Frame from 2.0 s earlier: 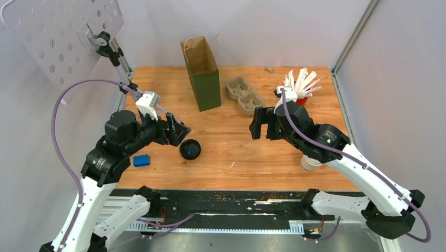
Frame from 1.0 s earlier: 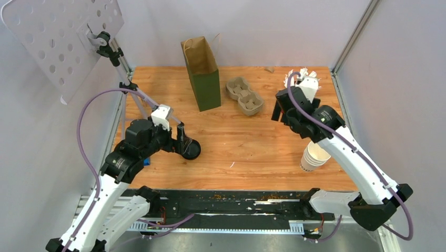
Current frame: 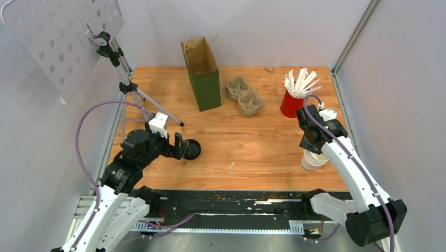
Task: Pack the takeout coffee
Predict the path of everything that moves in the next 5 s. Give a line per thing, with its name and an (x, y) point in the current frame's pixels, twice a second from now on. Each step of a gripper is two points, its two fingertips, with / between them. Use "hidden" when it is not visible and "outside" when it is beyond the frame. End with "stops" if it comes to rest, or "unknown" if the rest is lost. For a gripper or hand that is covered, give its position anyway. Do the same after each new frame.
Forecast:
white paper cup: (316, 153) (318, 154) (319, 152) (321, 143) (317, 129) (272, 126) (247, 139) (232, 146) (235, 142) stops
robot's left gripper: (169, 134)/(187, 142) (169, 134)/(188, 141) (169, 134)/(188, 141) (169, 134)/(188, 141) (169, 134)/(187, 141) (167, 136)/(186, 141) (164, 144)/(183, 145) (168, 146)/(185, 145) (171, 145)/(181, 144) (174, 145)/(180, 144) (177, 149)/(180, 149)
robot's right gripper: (308, 147)/(314, 149) (313, 146)/(315, 146) (316, 143)/(317, 143) (322, 133)/(323, 133) (325, 115)/(326, 115) (267, 120)/(268, 119) (227, 150)/(227, 149) (229, 158)/(229, 156) (226, 159)/(229, 147) (227, 156)/(234, 141) (228, 157)/(235, 142)

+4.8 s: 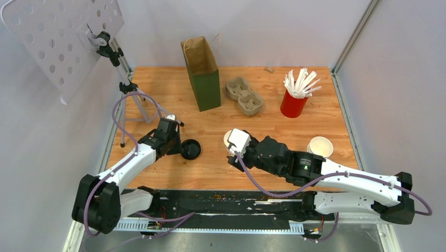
black cup lid: (190, 149) (191, 150) (193, 148) (197, 143) (207, 141) (216, 133) (215, 140) (214, 146) (214, 149) (219, 142) (221, 175)
robot's left gripper: (177, 150)/(180, 149) (179, 149)/(179, 149) (181, 147)/(181, 147) (184, 144)/(184, 144) (195, 138)/(195, 138) (206, 132)/(206, 132) (205, 139)/(205, 139) (202, 143)/(202, 143) (201, 147)/(201, 147) (195, 126)/(202, 124) (190, 122)/(198, 126)
robot's right gripper: (227, 157)/(235, 142) (228, 157)/(235, 143) (228, 158)/(235, 144) (224, 160)/(232, 145) (221, 160)/(233, 136) (224, 154)/(235, 129) (226, 155)/(228, 133) (221, 162)/(217, 148) (214, 160)/(213, 158) (215, 154)/(216, 151) (237, 127)/(239, 126)

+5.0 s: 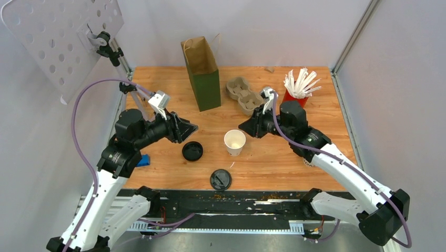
black cup lid: (221, 180) (220, 184) (220, 184) hidden hidden hidden hidden (213, 174) (228, 152) (235, 139) (236, 138)
robot's left gripper: (190, 121)/(198, 126) (184, 132)/(193, 134) (146, 112)/(164, 113) (142, 117)/(163, 118) (142, 119)/(164, 121) (142, 120)/(164, 122) (142, 121)/(164, 122) (143, 123)/(165, 125) (154, 135)/(173, 138) (176, 144)/(192, 149) (176, 143)/(192, 150)
robot's right gripper: (238, 127)/(240, 126) (227, 154)/(236, 142) (213, 188)/(223, 168) (216, 195)/(225, 175) (216, 196)/(225, 175) (217, 194)/(226, 175) (217, 192)/(224, 177) (213, 187)/(221, 170) (226, 154)/(237, 140) (233, 141)/(245, 129) (231, 143)/(243, 130)

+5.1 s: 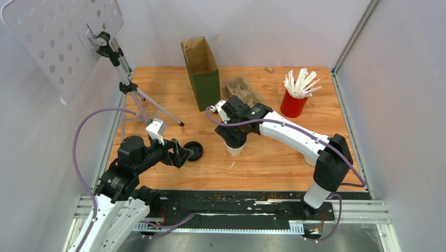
robot's left gripper: (176, 143)/(192, 150) (176, 143)/(192, 150) (176, 143)/(192, 150) (176, 143)/(192, 150) (176, 143)/(192, 150) (179, 138)/(194, 144) (201, 135)/(212, 138) (218, 133)/(227, 136) (222, 131)/(229, 133) (222, 135)/(228, 136) (224, 137)/(229, 137)
robot's right gripper: (231, 143)/(243, 130) (231, 144)/(242, 131) (230, 144)/(242, 131) (230, 146)/(243, 132) (230, 147)/(243, 132) (230, 140)/(244, 127) (240, 133)/(249, 127) stops

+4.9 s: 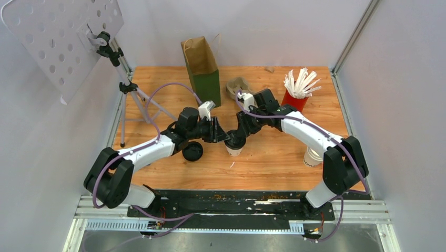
robot's left gripper: (224, 137)/(229, 137) (225, 138)/(229, 138) (224, 138)/(230, 138) (221, 146)/(230, 144) (226, 147)/(234, 144) (228, 146)/(232, 145) (229, 146)/(232, 145) (224, 144)/(231, 142) (224, 142)/(231, 141) (225, 142)/(231, 141) (221, 129)/(231, 130)
robot's right gripper: (238, 135)/(243, 132) (238, 135)/(244, 132) (239, 135)/(244, 133) (238, 136)/(244, 133) (238, 136)/(244, 133) (239, 136)/(244, 134) (240, 136)/(245, 134) (240, 132)/(248, 129) (243, 133)/(247, 132) (243, 135)/(246, 134) (244, 128)/(258, 123)

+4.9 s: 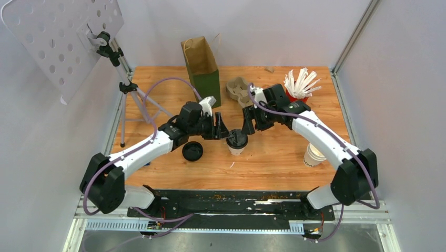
white paper cup: (237, 143) (237, 143) (237, 143) (237, 143) (248, 137) (268, 131) (286, 128) stops
black cup lid: (237, 139) (237, 139) (237, 139) (238, 139) (249, 134) (269, 128) (287, 124) stops
robot's left gripper: (222, 135)/(231, 135) (203, 126)/(219, 132) (179, 137)/(196, 147) (177, 140)/(194, 151) stops
robot's right gripper: (242, 132)/(254, 128) (248, 124)/(267, 119) (228, 142)/(246, 130) (229, 144)/(245, 132) (234, 140)/(249, 130) (268, 126)/(286, 122) (279, 122)/(298, 121) (279, 123)/(300, 122) (296, 115)/(312, 117) (312, 133)/(324, 138) (312, 137)/(320, 141)

